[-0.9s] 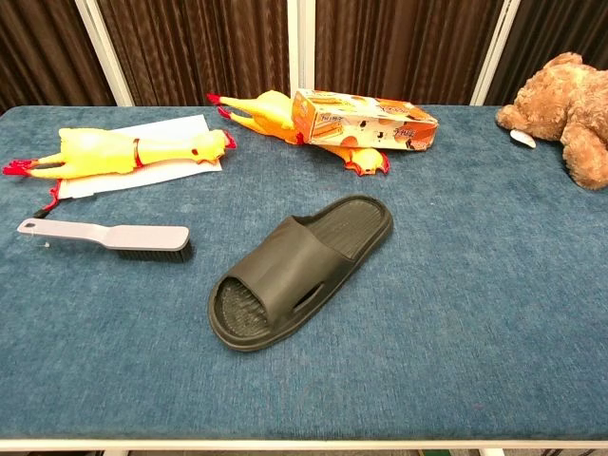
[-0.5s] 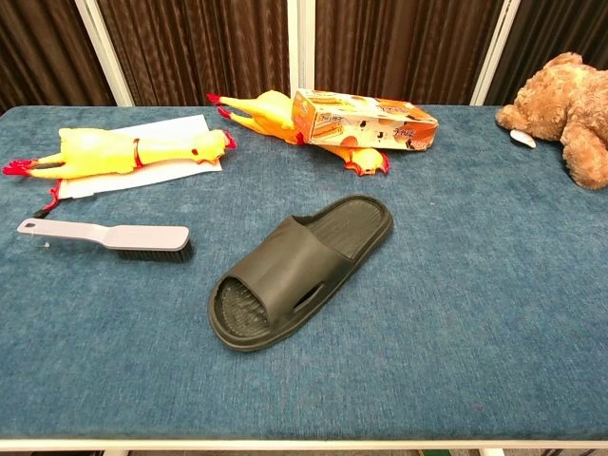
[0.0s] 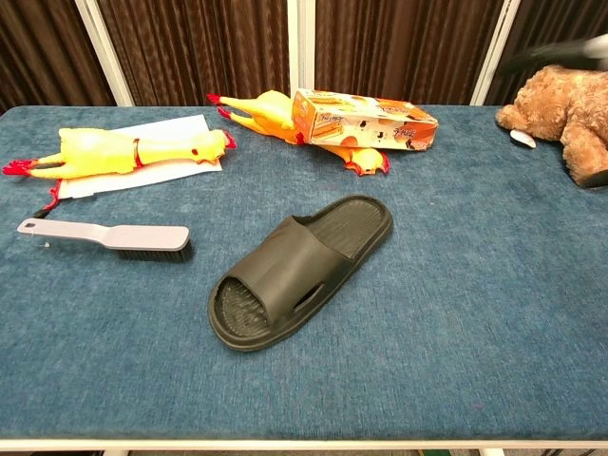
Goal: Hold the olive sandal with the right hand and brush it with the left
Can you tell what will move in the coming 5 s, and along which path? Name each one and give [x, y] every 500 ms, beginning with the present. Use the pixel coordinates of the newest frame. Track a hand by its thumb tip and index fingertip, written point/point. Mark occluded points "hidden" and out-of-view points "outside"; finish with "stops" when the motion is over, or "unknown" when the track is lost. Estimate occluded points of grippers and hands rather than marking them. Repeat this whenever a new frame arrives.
olive slide sandal: [297, 271] [297, 271] [291, 271] [281, 258] [294, 257] [310, 258] [318, 256] [326, 254] [318, 250] [286, 249] [264, 257]
lavender brush with black bristles: [114, 238] [114, 238] [114, 238] [114, 238] [114, 238] [114, 238] [113, 239] [108, 241] [112, 197] [140, 188] [178, 207]
left robot hand: outside outside outside outside [5, 237]/[63, 163] [44, 261]/[79, 210] [67, 273]/[90, 226] [84, 274]/[99, 230] [105, 229]/[97, 201] [128, 213]/[120, 189] [161, 222]/[162, 198]
right robot hand: [580, 184]/[498, 72] [408, 228]/[323, 171] [379, 243]/[307, 198] [361, 242]/[298, 201] [373, 238]/[310, 198] [388, 238]/[325, 198] [396, 238]/[333, 198] [403, 238]/[342, 197] [398, 236]/[337, 194] [370, 236]/[310, 192] [349, 242]/[291, 200]

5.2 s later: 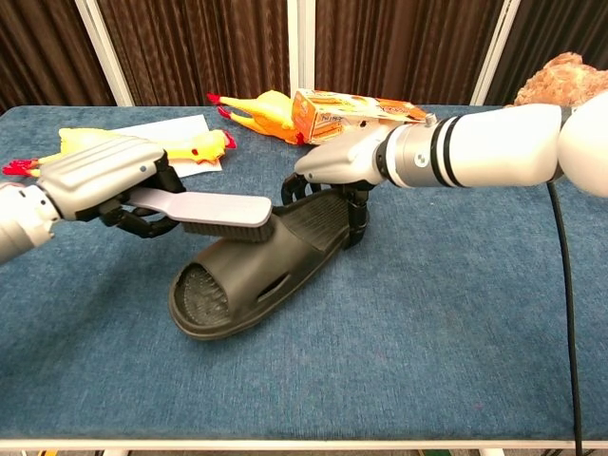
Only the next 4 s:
lavender brush with black bristles: [194, 210] [189, 240] [181, 240] [188, 245] [189, 270] [186, 232] [169, 252] [136, 233] [122, 225]
left robot hand: [176, 221]/[178, 199] [190, 261]/[184, 231] [164, 255]/[174, 227] [179, 260]/[186, 231] [171, 281]/[190, 252] [181, 247]/[185, 221] [156, 270]/[171, 233] [115, 243]/[136, 208] [105, 234]/[122, 204]
right robot hand: [345, 246]/[288, 204] [339, 251]/[283, 209] [339, 253]/[282, 211] [338, 252]/[281, 211] [340, 250]/[284, 208] [339, 251]/[283, 210] [343, 247]/[280, 201] [363, 222]/[287, 162] [385, 191]/[306, 123]

